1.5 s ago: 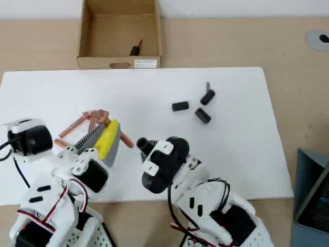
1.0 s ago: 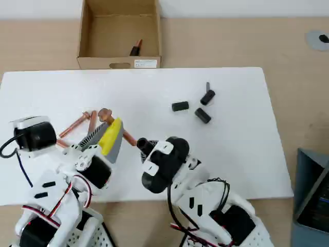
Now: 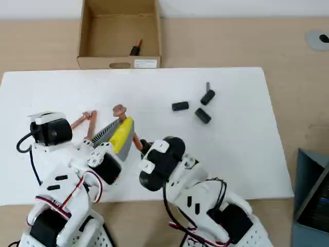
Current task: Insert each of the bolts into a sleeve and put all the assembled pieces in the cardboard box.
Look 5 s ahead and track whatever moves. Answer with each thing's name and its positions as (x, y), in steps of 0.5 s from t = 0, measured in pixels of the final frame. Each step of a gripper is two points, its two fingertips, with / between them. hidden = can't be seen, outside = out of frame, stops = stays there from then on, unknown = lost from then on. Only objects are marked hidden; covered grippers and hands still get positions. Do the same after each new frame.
copper bolt: (129, 128) (131, 132) (133, 136) (137, 142) (144, 149) (159, 143) (175, 133) hidden hidden hidden hidden
black sleeve: (147, 148) (146, 147) (146, 147) (146, 148) (145, 148) (157, 140) (173, 129) hidden hidden hidden hidden
left gripper: (121, 119)/(131, 117) (123, 124)/(133, 122) (125, 130)/(135, 128) (124, 132)/(136, 129) (116, 128)/(135, 126) (96, 127)/(111, 125) (74, 129)/(79, 128) (74, 137)/(79, 137) (74, 145)/(79, 146) stops
right gripper: (143, 153)/(152, 143) (143, 153)/(152, 143) (143, 153)/(152, 143) (143, 153)/(152, 143) (142, 154)/(151, 144) (153, 145)/(163, 137) (166, 125)/(177, 120) (156, 89)/(165, 84) (145, 53)/(153, 47) (142, 46)/(151, 41) (142, 47)/(151, 42)

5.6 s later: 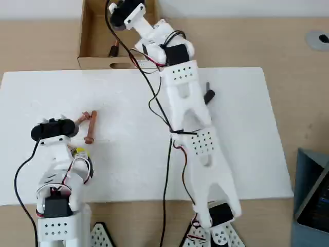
left gripper: (73, 147)/(79, 148) (73, 147)/(79, 148) (73, 147)/(79, 148) (73, 147)/(79, 148) (73, 147)/(79, 148) (73, 147)/(79, 148) (73, 147)/(79, 148) (73, 147)/(79, 148) (73, 147)/(79, 148) (73, 146)/(78, 147) (68, 140)/(74, 141)
right gripper: (144, 48)/(155, 42) (153, 54)/(163, 47) (160, 72)/(167, 64) (173, 99)/(176, 89) (179, 110)/(180, 99) (180, 111)/(180, 99) (181, 107)/(180, 96) (181, 103)/(180, 93) (184, 92)/(186, 83) (201, 88)/(208, 82) (237, 104)/(248, 100)

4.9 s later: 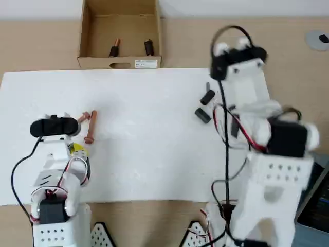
copper bolt: (75, 125) (75, 125) (75, 125) (75, 125) (75, 125) (75, 124) hidden hidden hidden (96, 122) (100, 124)
left gripper: (70, 143)/(75, 143) (62, 130)/(69, 132) (54, 117)/(62, 121) (64, 114)/(74, 121) (73, 115)/(81, 123) (76, 117)/(83, 124) (74, 118)/(80, 122) (92, 110)/(98, 115) (95, 111)/(102, 114) (94, 114)/(103, 115) (95, 117)/(105, 116)
right gripper: (235, 100)/(246, 97) (245, 117)/(256, 115) (255, 134)/(267, 134) (256, 138)/(267, 138) (256, 138)/(267, 138) (256, 138)/(267, 138) (256, 138)/(267, 138) (255, 138)/(266, 138) (250, 139)/(262, 138) (245, 139)/(257, 138) (220, 143)/(231, 140)

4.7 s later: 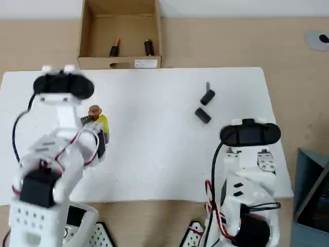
copper bolt: (96, 122) (103, 125) (110, 127) (124, 132) (127, 135) (139, 141) (145, 156) (151, 158) (153, 159) (172, 149) (193, 137)
black sleeve: hidden hidden (155, 149) (150, 154) (149, 152) (149, 151) hidden (150, 155) (150, 156) (155, 153) hidden
left gripper: (93, 116)/(103, 115) (96, 119)/(107, 116) (100, 121)/(111, 116) (113, 127)/(124, 121) (115, 128)/(126, 123) (128, 133)/(139, 131) (134, 147)/(144, 149) (135, 150)/(147, 161) (119, 142)/(132, 149) (86, 134)/(90, 134) (65, 137)/(70, 137)
right gripper: (243, 139)/(255, 138) (204, 146)/(216, 141) (166, 152)/(177, 145) (145, 159)/(155, 150) (144, 157)/(154, 147) (144, 157)/(154, 147) (143, 160)/(153, 149) (145, 160)/(154, 150) (145, 160)/(155, 150) (164, 149)/(175, 141) (189, 129)/(200, 124)

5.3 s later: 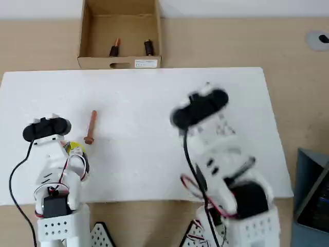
right gripper: (193, 118)/(205, 113) (174, 90)/(184, 84) (154, 62)/(163, 56) (141, 48)/(150, 42) (139, 51)/(149, 44) (140, 48)/(151, 40) (143, 44)/(154, 36) (202, 52)/(214, 46) (222, 76)/(235, 73) (208, 114)/(219, 109) (202, 122)/(212, 113)

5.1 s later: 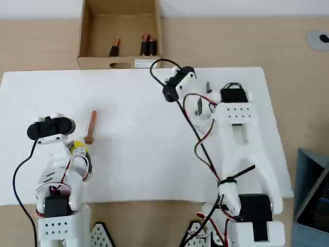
left gripper: (71, 140)/(77, 141) (71, 140)/(77, 141) (71, 140)/(77, 141) (71, 140)/(77, 141) (71, 140)/(77, 141) (71, 140)/(77, 141) (69, 138)/(74, 139) (68, 139)/(72, 142) (69, 143)/(72, 151) (68, 146)/(69, 158) (68, 147)/(66, 161)
right gripper: (201, 123)/(210, 114) (200, 122)/(209, 112) (200, 121)/(208, 111) (201, 120)/(207, 112) (207, 109)/(213, 103) (220, 108)/(228, 102) (236, 125)/(247, 120) (246, 134)/(258, 130) (252, 133)/(263, 131) (256, 133)/(268, 131) (255, 130)/(267, 128)

